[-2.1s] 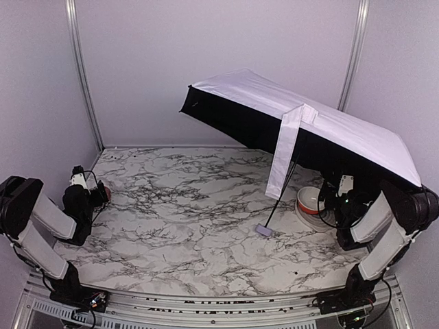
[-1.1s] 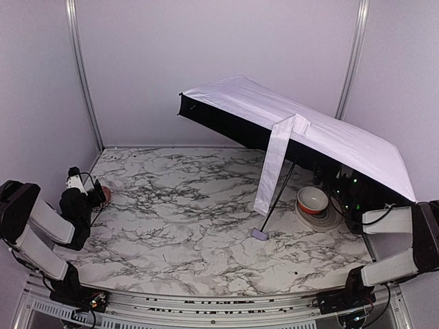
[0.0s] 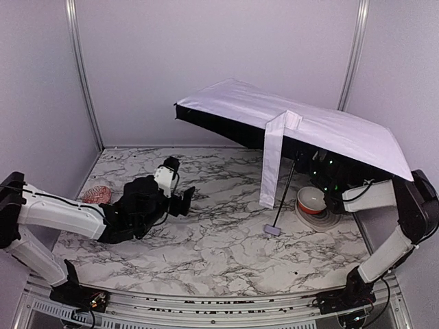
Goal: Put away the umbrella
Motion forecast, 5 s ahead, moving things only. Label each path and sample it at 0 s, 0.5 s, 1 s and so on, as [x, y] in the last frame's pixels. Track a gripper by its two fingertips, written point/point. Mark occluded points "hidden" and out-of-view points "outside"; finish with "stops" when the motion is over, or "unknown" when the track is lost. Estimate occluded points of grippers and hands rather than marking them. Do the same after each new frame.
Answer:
lavender folding umbrella: [289, 136] [271, 125] [251, 127] [242, 123] [233, 118] [226, 116] [226, 117] [226, 117] [226, 120] [226, 126] [226, 129]
robot's left gripper: [167, 177]/[193, 188] [235, 182]/[257, 202] [238, 196]/[253, 209] [246, 208]/[247, 208] [237, 208]/[237, 208] [242, 201]/[242, 202] [242, 205]/[243, 206] [241, 203]/[242, 204] [241, 202]/[241, 203] [242, 205]/[242, 205] [245, 205]/[245, 206]
robot's right gripper: [292, 149]/[293, 149] [273, 138]/[275, 138] [254, 135]/[256, 135] [253, 135]/[255, 136] [239, 135]/[259, 129] [247, 125]/[251, 116] [239, 91]/[242, 88] [231, 89]/[235, 89] [229, 84]/[231, 88] [236, 91]/[236, 95] [238, 84]/[238, 87]

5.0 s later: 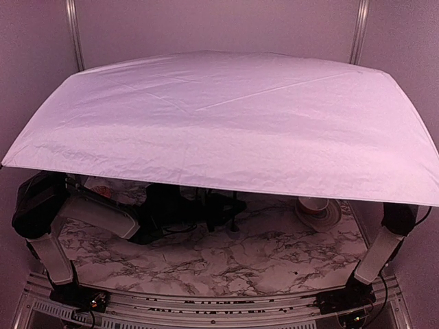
lavender folding umbrella: [226, 129] [228, 123] [228, 115] [231, 120] [233, 125] [235, 130] [236, 144] [230, 180] [227, 184] [223, 175] [214, 199]
robot's left gripper: [245, 205]/[245, 206] [245, 205]/[246, 206] [245, 203]/[246, 204] [239, 203]/[240, 204] [232, 193]/[233, 194] [233, 193]/[234, 194] [233, 195]/[234, 195] [225, 201]/[226, 202] [218, 199]/[219, 200] [217, 197]/[218, 198] [210, 172]/[211, 173]
robot's right gripper: [238, 84]/[238, 87] [236, 83]/[235, 84] [236, 83]/[236, 84] [237, 89]/[240, 91] [238, 92]/[250, 93] [231, 93]/[243, 93] [234, 91]/[238, 91] [223, 108]/[227, 107] [217, 123]/[221, 121] [213, 127]/[216, 126] [195, 163]/[199, 161]

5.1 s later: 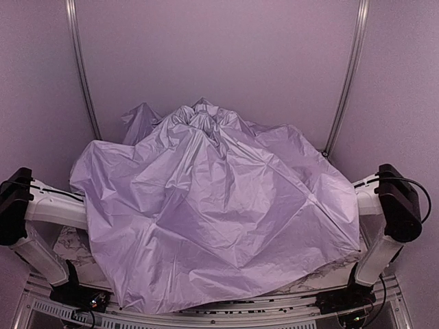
lavender folding umbrella: [213, 203] [228, 183] [268, 137] [289, 132] [294, 137] [298, 134] [297, 136] [301, 133] [304, 138] [299, 151] [256, 173]
robot's left gripper: [210, 172]/[211, 173] [211, 169]/[217, 173] [211, 215]/[220, 231] [162, 195]/[175, 211] [144, 185]/[160, 193] [195, 216]/[205, 238] [208, 220]/[215, 231] [204, 222]/[204, 222] [234, 220]/[234, 220] [192, 208]/[202, 240] [175, 182]/[194, 208]
robot's right gripper: [196, 163]/[199, 161] [200, 150]/[204, 148] [253, 119]/[256, 118] [276, 105]/[279, 103] [270, 116]/[272, 113] [267, 104]/[269, 100] [262, 104]/[264, 101] [265, 103]/[266, 99] [262, 111]/[263, 106] [262, 128]/[263, 123] [229, 183]/[228, 179]

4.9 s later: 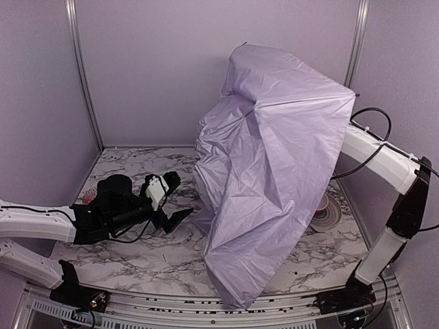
lavender folding umbrella: [268, 164] [225, 199] [220, 210] [221, 214] [220, 216] [221, 220] [220, 223] [208, 221] [219, 228] [223, 221] [219, 216]
robot's left gripper: [174, 182]/[192, 210] [172, 195]/[190, 218] [169, 201]/[187, 224] [174, 195]/[189, 228] [184, 202]/[195, 235] [212, 139]/[226, 165] [209, 161]/[209, 161] [204, 161]/[204, 161] [222, 187]/[222, 187] [214, 177]/[225, 197] [188, 146]/[205, 167]
robot's right gripper: [239, 160]/[239, 156] [219, 217]/[218, 214] [222, 224]/[223, 204] [227, 215]/[234, 201] [221, 218]/[224, 206] [221, 219]/[223, 206] [228, 215]/[230, 198] [245, 200]/[248, 182] [241, 181]/[246, 165] [230, 210]/[238, 193] [229, 266]/[239, 248]

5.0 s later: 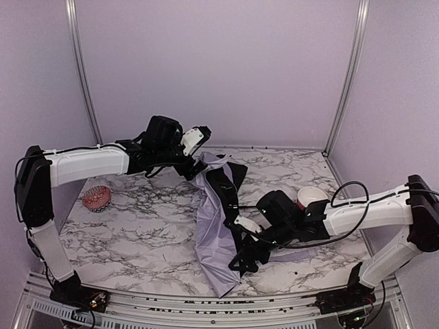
lavender folding umbrella: [219, 217] [218, 215] [219, 206] [219, 206] [219, 206] [219, 206] [223, 207] [224, 207] [223, 205] [223, 202] [224, 195]
robot's left gripper: [189, 145]/[205, 166] [181, 142]/[197, 165] [155, 144]/[173, 167] [197, 181]/[202, 217] [227, 205]/[226, 208] [215, 200]/[215, 200] [229, 198]/[229, 198] [227, 190]/[228, 209] [202, 180]/[210, 206] [218, 231]/[219, 234] [219, 205]/[219, 205]
robot's right gripper: [230, 266]/[240, 248] [218, 242]/[218, 242] [226, 185]/[226, 185] [222, 175]/[222, 175] [226, 172]/[228, 171] [248, 185]/[259, 173] [258, 192]/[266, 184] [241, 217]/[244, 213] [238, 210]/[239, 209] [233, 202]/[233, 202] [231, 184]/[231, 184]

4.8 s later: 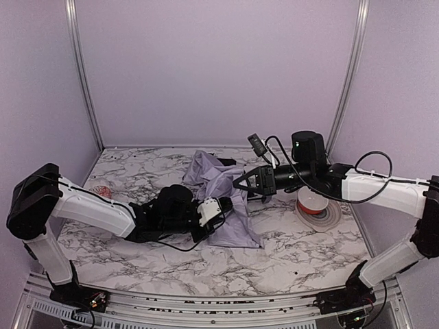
lavender folding umbrella: [224, 198] [224, 189] [224, 193] [224, 193] [225, 192] [225, 192] [225, 193] [227, 197] [228, 201] [228, 204] [228, 198]
robot's left gripper: [222, 219]/[222, 219] [219, 196]/[221, 200] [193, 190]/[202, 205] [227, 218]/[234, 232] [234, 202]/[243, 219] [241, 218]/[243, 224] [246, 223]/[246, 223] [219, 258]/[219, 258] [200, 281]/[200, 281] [196, 282]/[196, 282] [194, 280]/[194, 280]
robot's right gripper: [233, 184]/[233, 184] [232, 185]/[232, 185] [221, 180]/[221, 180] [221, 177]/[221, 177] [223, 174]/[223, 174] [227, 169]/[227, 169] [230, 166]/[230, 166] [244, 179]/[258, 174] [259, 171]/[273, 156] [253, 202]/[258, 184] [248, 196]/[248, 195]

